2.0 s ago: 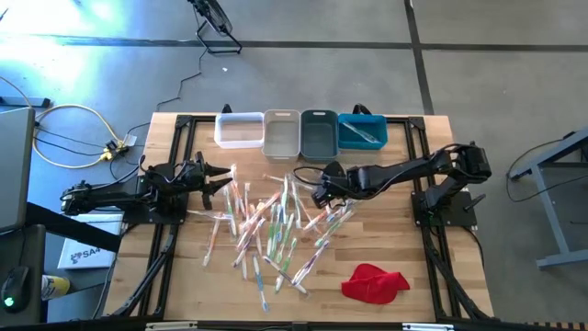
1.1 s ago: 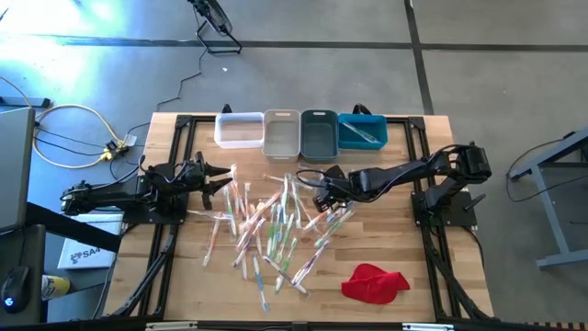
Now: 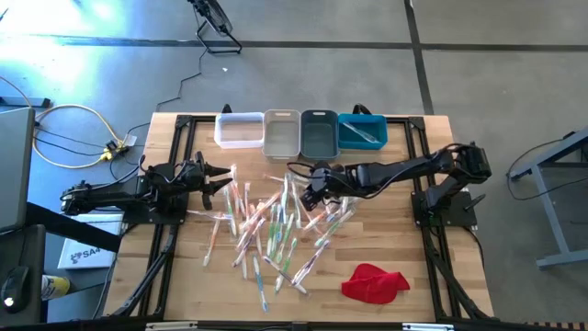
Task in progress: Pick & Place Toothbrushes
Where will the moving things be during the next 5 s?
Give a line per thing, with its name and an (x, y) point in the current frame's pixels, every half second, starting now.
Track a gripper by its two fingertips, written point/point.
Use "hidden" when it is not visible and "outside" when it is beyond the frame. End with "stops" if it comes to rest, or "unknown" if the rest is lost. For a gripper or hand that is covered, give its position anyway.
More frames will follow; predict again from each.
orange wrapped toothbrush: (318, 195) (318, 195) (318, 195) (318, 195) (318, 195) (318, 195) (318, 195) (316, 191) (312, 182) (313, 163) (317, 140)
robot's right gripper: (305, 191)/(310, 187) (306, 192)/(311, 188) (323, 192)/(329, 189) (323, 193)/(329, 190) (326, 195)/(332, 193) (323, 199)/(329, 197) (325, 200)/(328, 198) (325, 199)/(326, 199) (314, 192)/(315, 191) (315, 175)/(316, 175) (318, 154)/(319, 154)

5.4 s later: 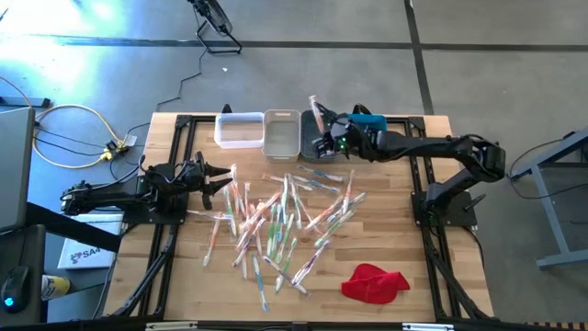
orange wrapped toothbrush: (320, 121) (323, 113) (329, 105) (329, 102) (323, 114) (323, 119) (321, 128) (320, 133) (320, 138) stops
robot's right gripper: (321, 134)/(322, 134) (323, 126)/(324, 126) (329, 117)/(330, 117) (330, 109)/(331, 109) (324, 123)/(325, 123) (325, 130)/(326, 129) (324, 138)/(324, 138) (324, 143)/(325, 142) (320, 141)/(325, 138) (320, 131)/(323, 128) (312, 147)/(315, 144)

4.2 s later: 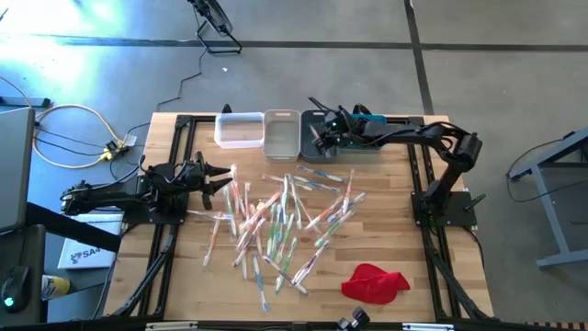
robot's right gripper: (320, 137)/(325, 134) (317, 134)/(320, 132) (310, 156)/(312, 153) (305, 182)/(306, 177) (305, 171)/(308, 166) (314, 140)/(316, 136) (323, 126)/(325, 122) (323, 123)/(326, 119) (324, 126)/(326, 122) (323, 126)/(326, 123) (328, 127)/(330, 123)

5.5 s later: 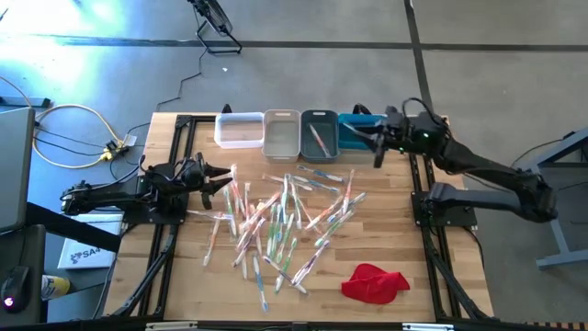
robot's left gripper: (231, 171)/(233, 178) (231, 171)/(233, 178) (231, 168)/(232, 175) (242, 169)/(244, 176) (265, 169)/(267, 177) (284, 176)/(283, 184) (292, 182)/(289, 190) (293, 189)/(289, 196) (304, 181)/(300, 188) (301, 189)/(296, 196) (300, 191)/(296, 198)
robot's right gripper: (354, 133)/(355, 129) (371, 144)/(372, 139) (373, 152)/(374, 147) (371, 155)/(372, 150) (371, 154)/(372, 150) (368, 156)/(370, 151) stops

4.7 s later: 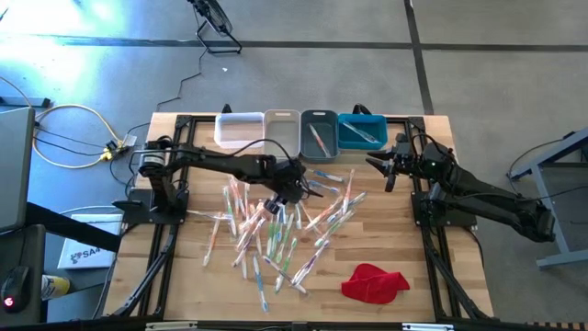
green wrapped toothbrush: (296, 202) (296, 202) (296, 202) (296, 203) (297, 203) (300, 204) (303, 201) (309, 192) (315, 178) (306, 161) (289, 125)
orange wrapped toothbrush: (322, 214) (322, 214) (322, 214) (322, 214) (322, 214) (328, 211) (334, 204) (337, 200) stops
blue wrapped toothbrush: (345, 208) (345, 208) (345, 208) (345, 208) (345, 208) (347, 207) (353, 204) (357, 201) stops
robot's left gripper: (300, 191)/(296, 197) (299, 191)/(295, 198) (299, 191)/(292, 200) (299, 194)/(292, 203) (298, 191)/(292, 200) (296, 194)/(294, 197) (292, 194)/(290, 196) (296, 190)/(295, 191) (296, 175)/(296, 176) (297, 166)/(297, 168) (272, 128)/(273, 129)

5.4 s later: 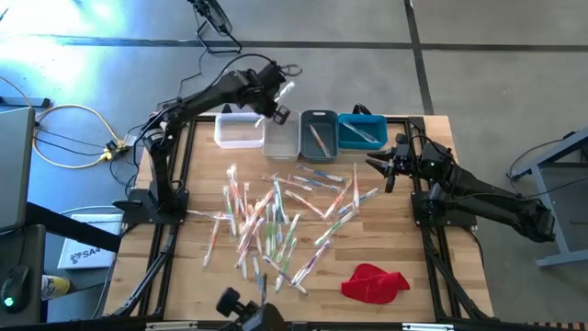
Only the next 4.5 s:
green wrapped toothbrush: (275, 104) (280, 115) (278, 127) (281, 130) (280, 131) (280, 132) (280, 132) stops
robot's left gripper: (270, 110)/(271, 111) (274, 120)/(275, 120) (272, 131)/(273, 132) (280, 134)/(281, 134) (278, 132)/(280, 133) (279, 136)/(280, 136) (278, 135)/(282, 137) (279, 130)/(285, 134) (285, 128)/(289, 135) (290, 128)/(294, 135)

